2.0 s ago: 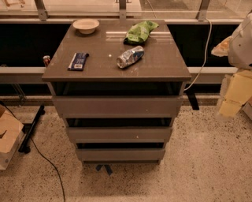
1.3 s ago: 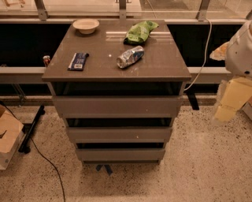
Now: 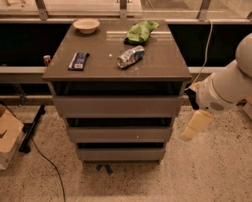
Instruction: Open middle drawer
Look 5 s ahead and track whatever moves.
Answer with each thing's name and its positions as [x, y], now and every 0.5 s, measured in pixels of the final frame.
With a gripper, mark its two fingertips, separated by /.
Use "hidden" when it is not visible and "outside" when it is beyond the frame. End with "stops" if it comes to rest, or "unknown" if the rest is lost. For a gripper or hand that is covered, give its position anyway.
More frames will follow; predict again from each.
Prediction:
robot gripper: [184, 139]/[190, 87] [181, 140]/[187, 89] [174, 143]/[180, 94] [166, 147]/[172, 101] [158, 151]/[164, 108] [152, 152]/[159, 114] [152, 153]/[160, 116] [146, 154]/[157, 119] [143, 154]/[154, 122] [141, 152]/[153, 122] [140, 148]/[151, 121]

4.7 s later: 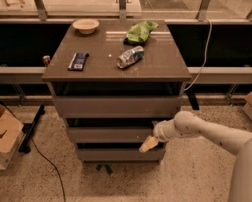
gray middle drawer: [119, 132] [119, 132] [119, 133] [119, 133] [119, 134] [119, 135] [119, 135] [119, 136] [119, 137] [119, 139] [119, 142]
robot gripper: [141, 151]/[152, 122] [140, 147]/[151, 120] [140, 142]/[148, 122] [142, 137]/[146, 126] [140, 139]/[145, 128] [139, 146]/[148, 126] [141, 152]/[151, 125] [144, 155]/[153, 128] [146, 152]/[151, 134] [146, 150]/[149, 141] [147, 158]/[150, 147]

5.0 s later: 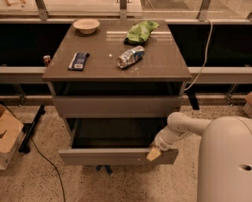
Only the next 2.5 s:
gray middle drawer: [119, 142] [119, 143] [119, 145] [119, 146] [118, 149] [118, 152]
robot gripper: [147, 158]/[150, 147] [148, 165]/[153, 146] [149, 171]/[157, 144] [151, 179]/[160, 146] [154, 184]/[161, 152] [156, 188]/[162, 155]

